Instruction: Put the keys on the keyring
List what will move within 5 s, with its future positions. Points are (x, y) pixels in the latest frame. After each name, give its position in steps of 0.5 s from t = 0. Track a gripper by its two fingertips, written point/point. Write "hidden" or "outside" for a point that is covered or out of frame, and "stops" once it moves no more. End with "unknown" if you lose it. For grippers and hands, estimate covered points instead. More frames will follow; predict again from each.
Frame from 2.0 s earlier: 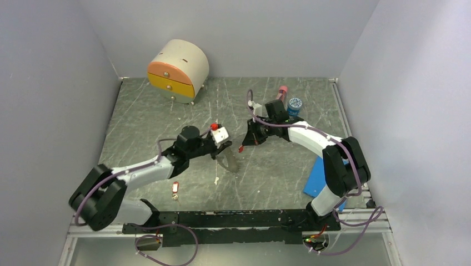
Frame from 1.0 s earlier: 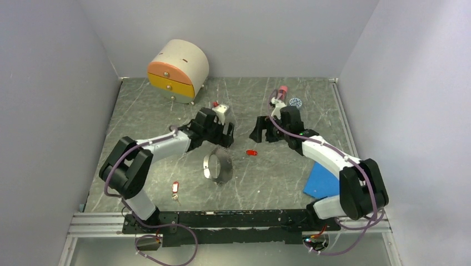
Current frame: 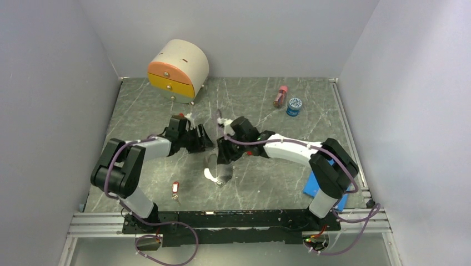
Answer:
key with red tag: (251, 153) (251, 153) (251, 153) (251, 153) (250, 153) (240, 153) stops
robot's left gripper: (205, 149)/(214, 146) (199, 154)/(210, 151) (197, 148)/(208, 147) (202, 146)/(211, 147) (202, 146)/(211, 147) (203, 144)/(212, 145) (204, 144)/(213, 145) (212, 148)/(220, 152) (216, 149)/(223, 156) (221, 152)/(225, 159) (231, 148)/(232, 155)
robot's right gripper: (218, 162)/(224, 158) (244, 142)/(250, 142) (248, 149)/(252, 148) (248, 152)/(251, 151) (247, 151)/(247, 151) (237, 150)/(237, 150) (236, 152)/(236, 152) (236, 155)/(244, 151) (237, 145)/(246, 137) (235, 152)/(240, 142) (243, 149)/(250, 140)

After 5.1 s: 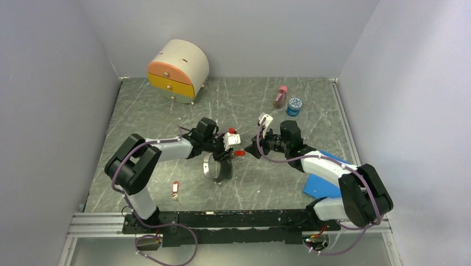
large metal keyring: (219, 166) (219, 166) (219, 168) (223, 169) (232, 163) (234, 163) (233, 163) (236, 161) (250, 146) (260, 139) (260, 141)
robot's left gripper: (232, 151)/(233, 158) (232, 155)/(232, 155) (231, 153)/(231, 153) (231, 159)/(231, 159) (232, 156)/(232, 156) (232, 156)/(232, 157) (209, 130)/(224, 142) (172, 161)/(192, 155) (199, 153)/(217, 151) (226, 147)/(239, 144) (228, 153)/(238, 151)
robot's right gripper: (245, 148)/(251, 140) (246, 147)/(252, 139) (242, 151)/(245, 143) (232, 163)/(232, 155) (231, 158)/(232, 153) (231, 157)/(231, 157) (234, 154)/(234, 154) (237, 153)/(237, 153) (254, 132)/(254, 132) (263, 133)/(263, 132) (263, 135)/(263, 134)

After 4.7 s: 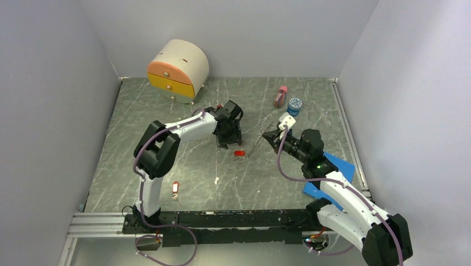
large metal keyring: (261, 140) (259, 141) (257, 144) (256, 140) (249, 140) (243, 146) (234, 157) (227, 164) (225, 163) stops
key with red tag: (238, 154) (238, 154) (235, 153) (220, 145) (217, 143) (218, 142) (219, 143) (222, 149) (223, 152) stops
robot's left gripper: (228, 148)/(239, 145) (230, 153)/(237, 152) (231, 154)/(231, 154) (216, 142)/(216, 142) (213, 137)/(213, 137) (214, 133)/(214, 133) (219, 135)/(219, 135) (224, 144)/(224, 144) (225, 146)/(225, 146) (223, 148)/(223, 148) (222, 150)/(222, 150)
robot's right gripper: (263, 134)/(264, 133) (262, 136)/(262, 135) (261, 137)/(261, 137) (258, 137)/(258, 136) (252, 132)/(252, 132) (245, 139)/(245, 138) (233, 152)/(233, 151) (227, 156)/(227, 156) stops

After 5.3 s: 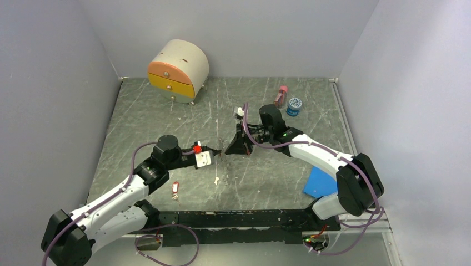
large metal keyring: (224, 160) (224, 159) (225, 162) (225, 165) (225, 165) (225, 164) (229, 161) (236, 157) stops
key with red tag: (221, 156) (222, 156) (220, 154) (222, 155) (221, 162) (217, 176) (216, 184) (216, 185) (216, 185) hidden (218, 175)
robot's left gripper: (221, 152)/(221, 152) (220, 151)/(220, 151) (220, 146)/(220, 146) (223, 150)/(223, 150) (224, 154)/(224, 154) (223, 155)/(223, 155) (216, 150)/(219, 156) (210, 164)/(216, 168) (215, 183)/(220, 186) (217, 188)/(218, 189) (217, 179)/(217, 179)
robot's right gripper: (225, 152)/(225, 151) (225, 150)/(225, 150) (225, 155)/(225, 155) (225, 157)/(225, 157) (225, 157)/(225, 157) (225, 155)/(225, 155) (228, 154)/(228, 154) (236, 149)/(236, 148) stops

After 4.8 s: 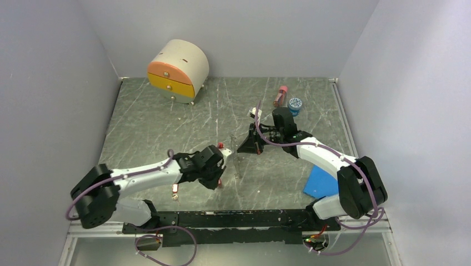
large metal keyring: (237, 157) (236, 161) (234, 164) (234, 166) (234, 166) (235, 166) (235, 166) (234, 166) (233, 158) (235, 159) (238, 165)
key with red tag: (219, 182) (215, 161) (221, 152) (229, 153) (232, 156) (232, 156) (229, 159) (230, 161) (226, 157) stops
robot's left gripper: (217, 185)/(217, 185) (211, 157)/(211, 157) (224, 143)/(224, 143) (229, 151)/(229, 151) (232, 153)/(232, 153) (231, 155)/(231, 155) (229, 157)/(229, 157) (227, 160)/(227, 160) (222, 158)/(222, 158) (220, 151)/(220, 151) (224, 154)/(224, 154)
robot's right gripper: (238, 150)/(238, 150) (237, 154)/(237, 154) (235, 157)/(235, 157) (235, 158)/(235, 158) (235, 159)/(235, 158) (235, 159)/(235, 158) (234, 159)/(234, 159) (234, 158)/(234, 158) (233, 147)/(233, 146) (237, 156)/(237, 155) (238, 154)/(238, 154)

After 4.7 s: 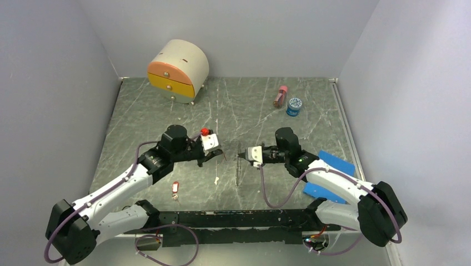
key with red tag: (224, 156) (230, 158) (235, 159) (235, 159) (233, 159) (233, 157) (232, 160) (231, 161) (231, 160) stops
robot's left gripper: (222, 152)/(222, 152) (224, 153)/(224, 153) (232, 155)/(232, 155) (234, 159)/(234, 159) (233, 163)/(233, 163) (230, 164)/(230, 164) (230, 164)/(230, 164) (224, 154)/(224, 176) (225, 148)/(228, 159) (229, 150)/(230, 157) (229, 153)/(229, 153)

